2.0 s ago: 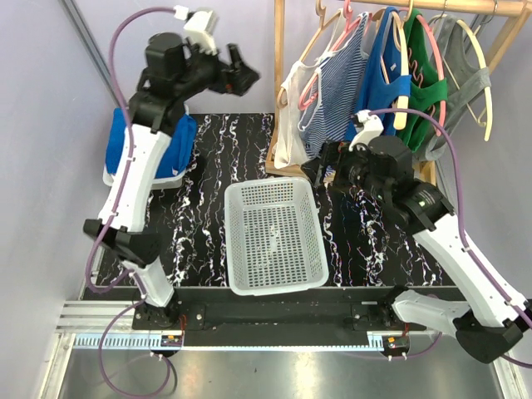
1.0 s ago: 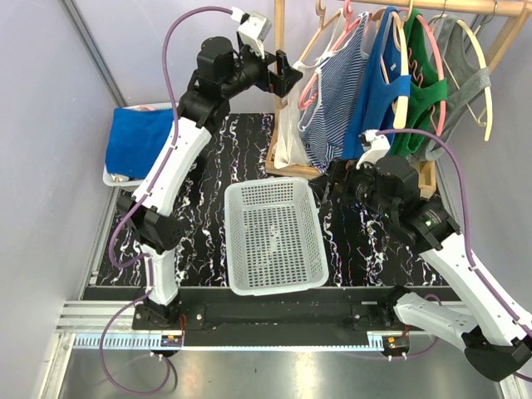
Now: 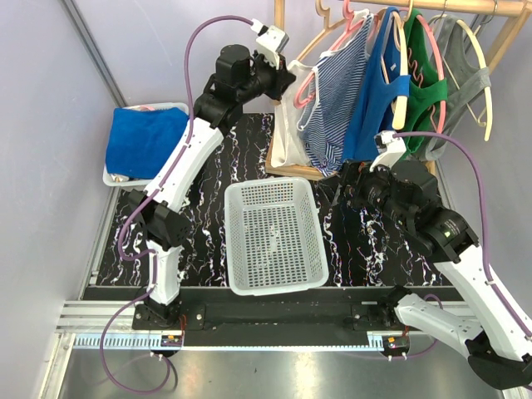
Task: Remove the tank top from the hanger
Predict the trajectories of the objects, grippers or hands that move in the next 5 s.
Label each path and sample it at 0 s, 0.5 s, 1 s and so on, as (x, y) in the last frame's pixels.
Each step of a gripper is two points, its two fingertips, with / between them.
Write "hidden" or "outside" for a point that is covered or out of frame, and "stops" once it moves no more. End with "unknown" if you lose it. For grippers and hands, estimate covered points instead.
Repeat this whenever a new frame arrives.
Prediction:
white tank top: (299, 112) (291, 100) (268, 104) (236, 93) (228, 88) (247, 90) (254, 119) (237, 153) (210, 158) (188, 158) (211, 179)
beige hanger: (319, 48) (301, 40) (265, 35) (215, 15) hidden hidden (208, 21) (193, 45) (143, 54) (112, 63) (176, 100)
robot's left gripper: (293, 75)/(294, 76) (272, 54)/(274, 55) (228, 63)/(230, 65) (159, 48)/(161, 49) (93, 31)/(97, 34) (115, 14)/(118, 17) (110, 37)/(113, 40) (144, 121)/(146, 123) (86, 124)/(89, 126) (58, 148)/(62, 150) (140, 169)/(143, 171)
robot's right gripper: (321, 182)/(347, 179) (321, 182)/(347, 180) (321, 177)/(347, 175) (318, 173)/(344, 171) (313, 181)/(339, 179) (317, 182)/(343, 177) (315, 180)/(340, 174) (316, 183)/(340, 176) (312, 182)/(337, 176) (307, 184)/(331, 179) (312, 175)/(337, 168)

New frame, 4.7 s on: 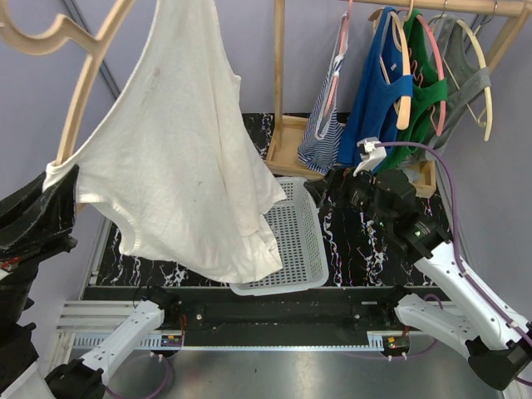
white tank top: (181, 160) (234, 195) (239, 203) (244, 211) (248, 216) stops
beige hanger: (108, 71) (230, 122) (241, 137) (251, 151) (258, 162) (258, 163) (258, 163) (257, 164) (255, 163) (251, 160) (249, 150)
robot's left gripper: (70, 158)/(73, 160) (166, 175)/(168, 177) (199, 189)/(200, 191) (204, 190)/(206, 192) (203, 192)/(205, 194) (203, 193)/(204, 196) (201, 195)/(202, 197) (201, 196)/(202, 198) (194, 201)/(196, 203) (188, 210)/(189, 212) (188, 191)/(190, 193)
robot's right gripper: (306, 183)/(331, 178) (323, 167)/(348, 158) (320, 154)/(345, 144) (305, 149)/(330, 144) (304, 155)/(329, 151) (303, 153)/(327, 150) (306, 152)/(318, 150) (319, 156)/(319, 156) (340, 153)/(340, 153) (350, 141)/(350, 141) (340, 162)/(340, 162)

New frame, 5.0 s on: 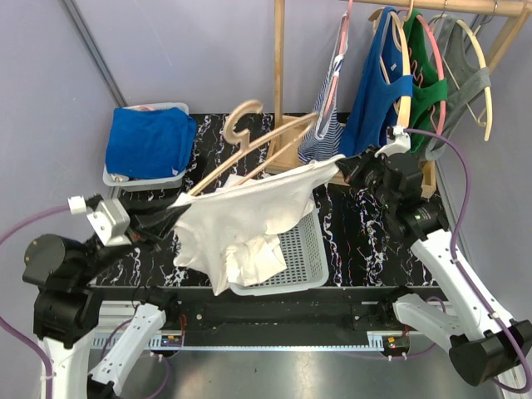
white tank top: (246, 221) (245, 200) (241, 206) (259, 217) (267, 220) (266, 223) (267, 227) (268, 236) stops
beige hanger: (248, 157) (266, 74) (297, 50) (317, 90) (334, 107) (341, 113) (354, 98) (372, 87) (372, 87) (371, 91) (369, 95)
robot's left gripper: (188, 197)/(190, 199) (188, 120)/(190, 122) (212, 95)/(214, 97) (269, 126)/(271, 128) (279, 141)/(281, 143) (282, 151)/(283, 153) (285, 156)/(290, 165) (274, 147)/(290, 179) (280, 154)/(295, 183) (282, 147)/(298, 174) (290, 162)/(290, 162)
robot's right gripper: (340, 161)/(340, 161) (332, 165)/(334, 165) (328, 163)/(346, 158) (334, 152)/(351, 146) (325, 129)/(341, 128) (313, 118)/(324, 118) (320, 118)/(320, 118) (331, 115)/(332, 115) stops

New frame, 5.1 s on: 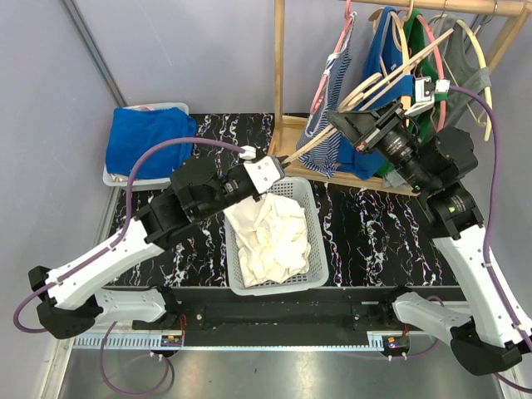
beige hanger: (369, 96) (288, 63) (252, 42) (257, 67) (284, 89) (282, 59) (292, 50) (297, 37) (300, 33) (307, 38) (319, 41)
robot's left gripper: (290, 162)/(290, 162) (227, 131)/(227, 131) (214, 101)/(215, 101) (206, 132)/(207, 132) (240, 136)/(240, 136) (242, 105)/(242, 105) (253, 97)/(253, 97) (262, 76)/(262, 76) (260, 76)/(261, 77) (270, 83)/(270, 83) (275, 85)/(275, 85)
robot's right gripper: (329, 114)/(330, 114) (340, 130)/(352, 125) (343, 148)/(357, 143) (344, 150)/(358, 145) (349, 150)/(365, 146) (352, 152)/(368, 147) (350, 153)/(366, 150) (349, 161)/(364, 158) (351, 165)/(366, 162) (355, 168)/(369, 165) (357, 170)/(370, 167)

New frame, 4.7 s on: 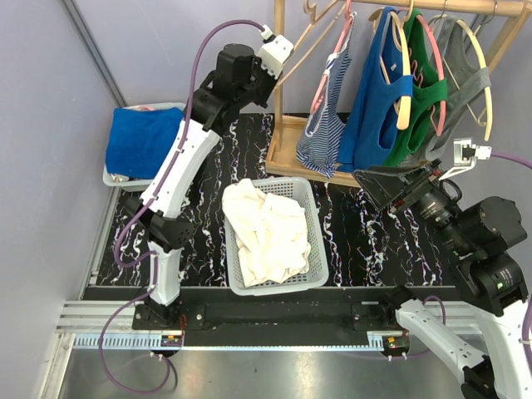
beige hanger: (309, 40) (318, 42) (315, 44) (312, 46) (305, 51) (311, 53) (304, 53) (302, 53) (303, 53) (301, 53) (290, 56)
wooden clothes rack with hanging tops: (378, 93) (378, 93) (378, 93) (378, 93) (378, 93) (378, 93) (378, 93) (378, 93) (378, 93) (375, 95) (365, 98)
robot's left gripper: (272, 84)/(272, 84) (276, 83)/(277, 83) (270, 76)/(270, 76) (276, 84)/(276, 84) (263, 89)/(287, 108) (197, 54)/(232, 70) (225, 104)/(251, 113) (252, 109)/(274, 118) (267, 103)/(288, 112) (277, 101)/(282, 103) (268, 102)/(272, 103)
robot's right gripper: (355, 169)/(368, 165) (361, 173)/(374, 169) (361, 175)/(373, 170) (361, 175)/(373, 171) (361, 174)/(373, 171) (359, 175)/(371, 172) (350, 171)/(363, 170) (343, 161)/(357, 163) (331, 151)/(347, 154) (336, 144)/(352, 146) (339, 145)/(355, 147)

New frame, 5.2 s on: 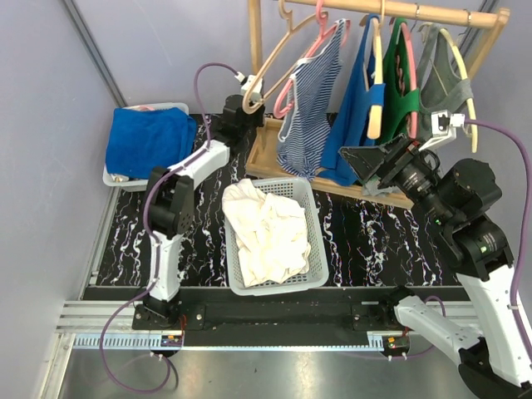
beige hanger: (283, 60) (254, 66) (245, 71) (242, 73) (240, 74) (238, 75) (242, 76) (240, 76) (241, 74) stops
wooden clothes rack with hanging tops: (358, 99) (330, 100) (320, 103) (318, 106) (318, 106) (318, 106) (318, 106) (317, 104) (316, 102) stops
robot's left gripper: (257, 105)/(261, 106) (227, 116)/(231, 116) (220, 125)/(224, 125) (212, 135)/(239, 142) (217, 140)/(242, 149) (217, 140)/(242, 150) (216, 140)/(241, 150) (215, 139)/(240, 149) (215, 136)/(240, 147) (215, 133)/(241, 143) (216, 125)/(242, 134)
robot's right gripper: (342, 148)/(358, 149) (350, 151)/(368, 155) (344, 154)/(364, 162) (323, 175)/(341, 179) (323, 207)/(328, 209) (337, 227)/(344, 231) (349, 216)/(349, 216) (350, 210)/(350, 210) (349, 207)/(349, 207) (345, 204)/(345, 204) (343, 205)/(344, 206)

